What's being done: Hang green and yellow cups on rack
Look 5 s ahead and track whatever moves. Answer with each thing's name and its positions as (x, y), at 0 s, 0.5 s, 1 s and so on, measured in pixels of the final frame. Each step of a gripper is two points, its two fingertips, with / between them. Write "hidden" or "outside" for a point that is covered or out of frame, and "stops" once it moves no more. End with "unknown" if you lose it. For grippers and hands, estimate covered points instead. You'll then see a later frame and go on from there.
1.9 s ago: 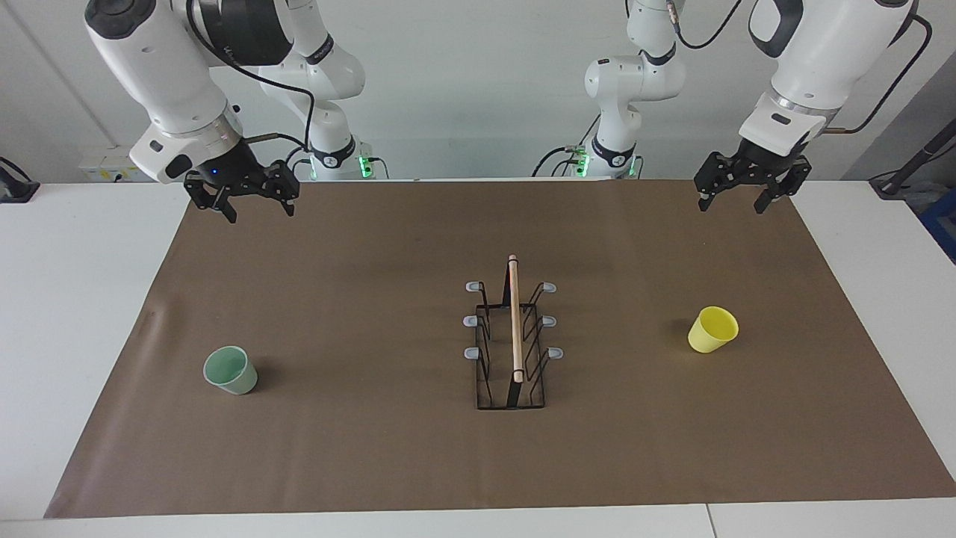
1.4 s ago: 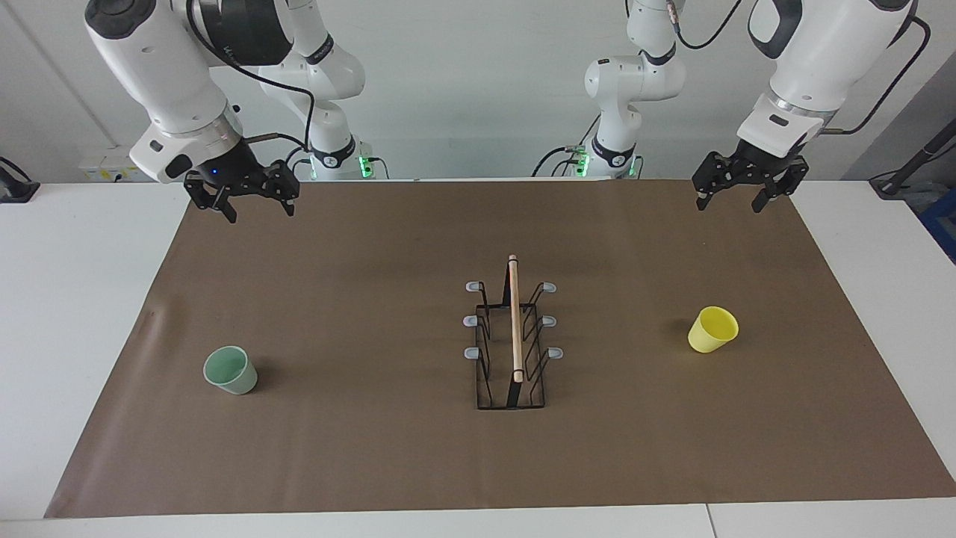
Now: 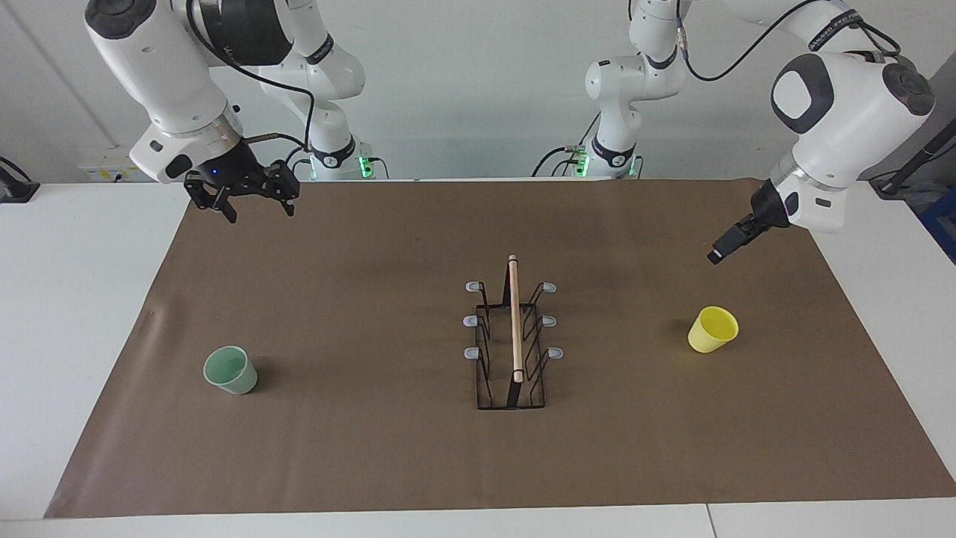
green cup: (230, 369) (230, 369) (230, 369) (230, 369) (230, 369) (230, 369) (230, 369) (230, 369) (229, 369) (222, 367) (210, 363)
robot's left gripper: (715, 259)/(744, 241) (743, 257)/(756, 230) (772, 258)/(771, 229) (790, 261)/(774, 232) (796, 280)/(764, 250) (777, 311)/(739, 284) (769, 324)/(728, 300) (757, 336)/(717, 314) (746, 346)/(704, 324) (739, 350)/(697, 328) (730, 354)/(689, 333)
robot's right gripper: (236, 218)/(289, 212) (236, 218)/(289, 212) (227, 218)/(280, 213) (202, 242)/(259, 228) (194, 305)/(236, 275) (243, 346)/(259, 310) (270, 366)/(267, 331) (281, 382)/(269, 348) (253, 388)/(243, 355) (230, 390)/(225, 359) (217, 389)/(213, 366)

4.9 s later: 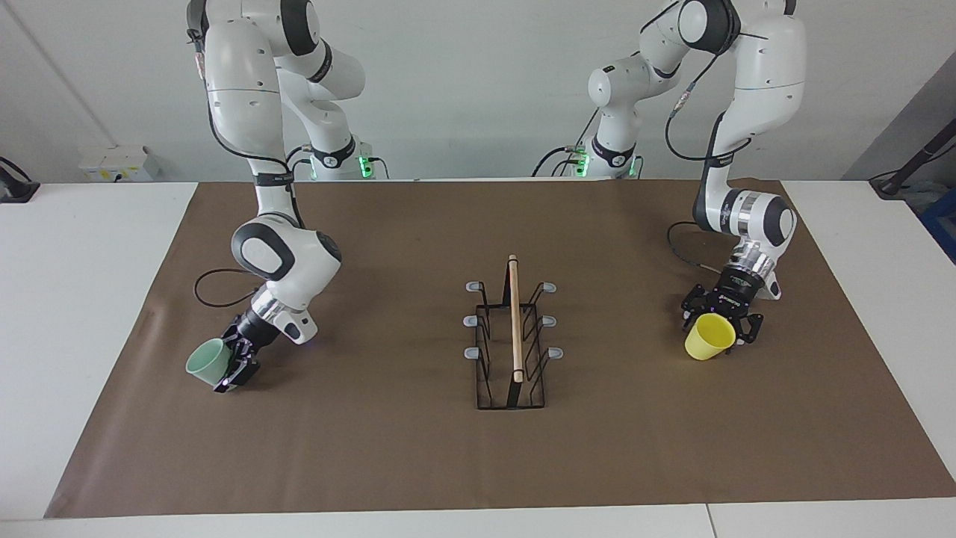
green cup: (211, 363) (205, 362) (199, 352) (227, 333) (291, 302) (341, 285) (372, 266) (390, 259) (411, 260) (464, 259) (474, 277)
yellow cup: (710, 336) (709, 337) (707, 340) (711, 341) (704, 325) (701, 304) (697, 285) (695, 279) (691, 287) (692, 292) (701, 296)
robot's left gripper: (729, 353)/(688, 332) (725, 358)/(685, 338) (719, 362)/(688, 348) (725, 368)/(696, 351) (717, 350)/(697, 332) (712, 329)/(706, 313) (696, 303)/(705, 287) (691, 301)/(702, 278) (701, 311)/(702, 284) (704, 315)/(705, 288) (712, 318)/(714, 292)
robot's right gripper: (218, 390)/(214, 364) (209, 388)/(207, 365) (203, 377)/(208, 353) (224, 355)/(235, 330) (288, 323)/(305, 298) (337, 310)/(357, 284) (375, 290)/(395, 260) (396, 279)/(413, 245) (408, 284)/(427, 251) (470, 282)/(489, 253) (477, 299)/(497, 272)

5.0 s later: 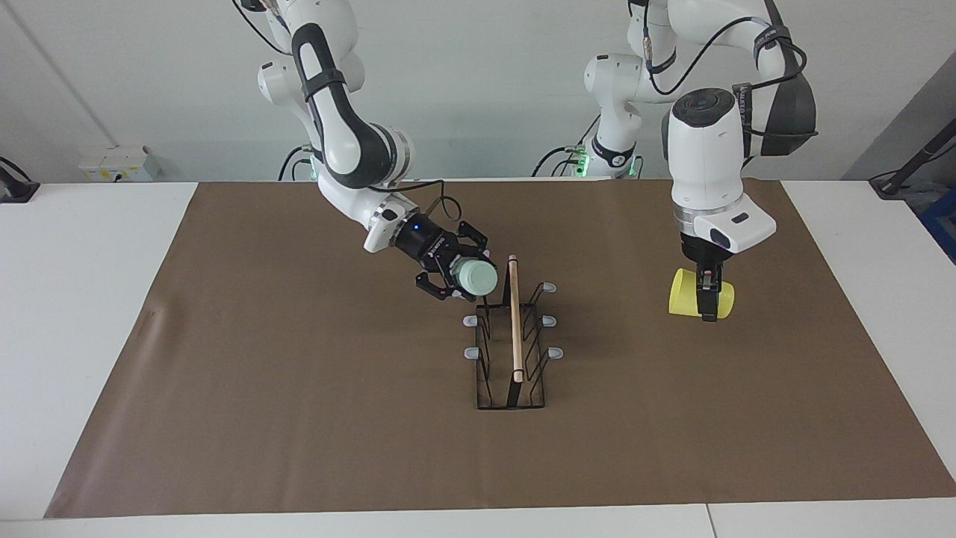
yellow cup: (701, 296) (701, 296) (700, 296) (697, 297) (655, 292) (645, 287) (619, 273) (604, 275) (585, 275) (571, 275) (563, 273)
robot's left gripper: (712, 318)/(714, 292) (712, 319)/(714, 292) (712, 319)/(715, 293) (710, 319)/(713, 293) (661, 313)/(667, 287) (657, 307)/(661, 281) (633, 291)/(637, 264) (619, 292)/(618, 265) (595, 288)/(597, 262) (588, 291)/(593, 266) (572, 288)/(580, 263)
robot's right gripper: (477, 299)/(497, 272) (477, 306)/(497, 280) (478, 301)/(496, 276) (476, 307)/(494, 281) (472, 307)/(498, 272) (446, 313)/(472, 281) (389, 324)/(407, 292) (348, 310)/(357, 273) (306, 267)/(317, 226) (269, 247)/(298, 208) (263, 220)/(305, 191)

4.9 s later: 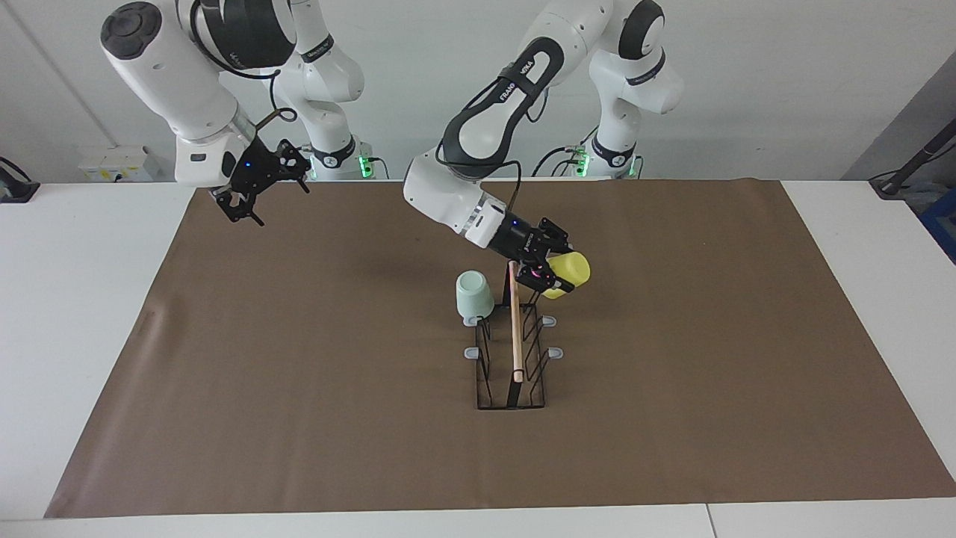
yellow cup: (565, 273) (558, 272) (555, 273) (549, 284) (542, 300) stops
robot's left gripper: (575, 289)/(582, 264) (569, 288)/(577, 262) (564, 289)/(573, 263) (556, 292)/(570, 257) (562, 296)/(575, 262) (636, 306)/(649, 266) (683, 305)/(713, 273) (722, 288)/(768, 277) (716, 223)/(767, 223) (711, 197)/(762, 198) (710, 192)/(761, 193)
robot's right gripper: (262, 221)/(303, 192) (248, 219)/(294, 195) (233, 226)/(284, 211) (231, 234)/(283, 223) (246, 229)/(298, 218) (250, 226)/(302, 218) (249, 227)/(302, 218) (234, 231)/(289, 225) (222, 232)/(278, 228) stops

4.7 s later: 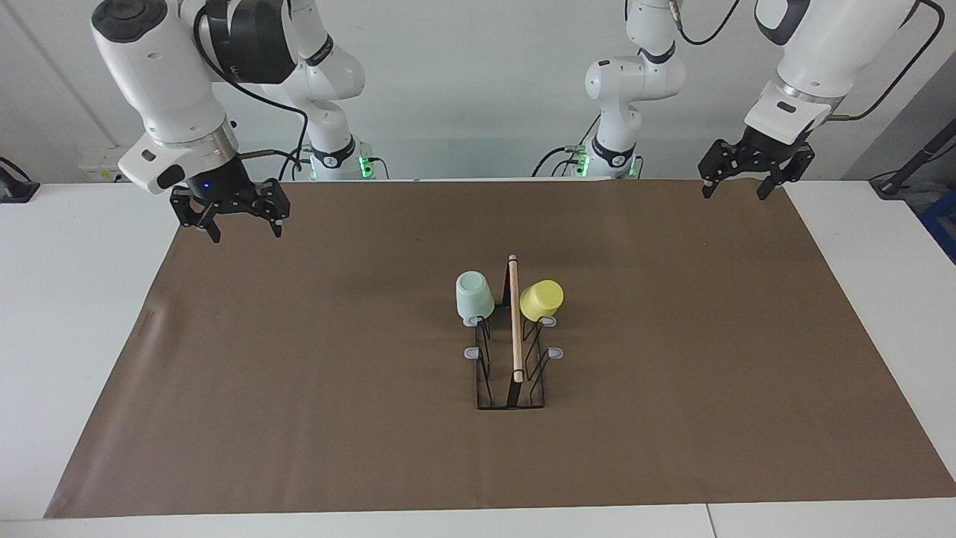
robot's right gripper: (220, 238)/(276, 233) (224, 238)/(280, 233) (223, 238)/(279, 233) (223, 238)/(279, 233) (223, 238)/(279, 233) (221, 238)/(277, 233) (162, 231)/(219, 228) (141, 218)/(199, 217) (138, 208)/(197, 206) stops

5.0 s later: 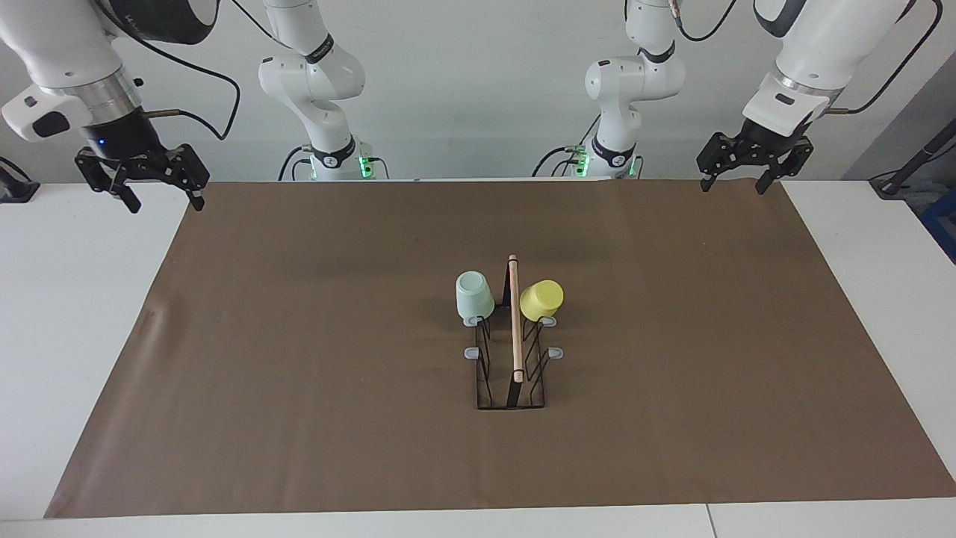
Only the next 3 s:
robot's right gripper: (139, 209)/(198, 207) (157, 215)/(215, 211) (172, 210)/(227, 203) (175, 197)/(230, 190) (169, 202)/(225, 193) stops

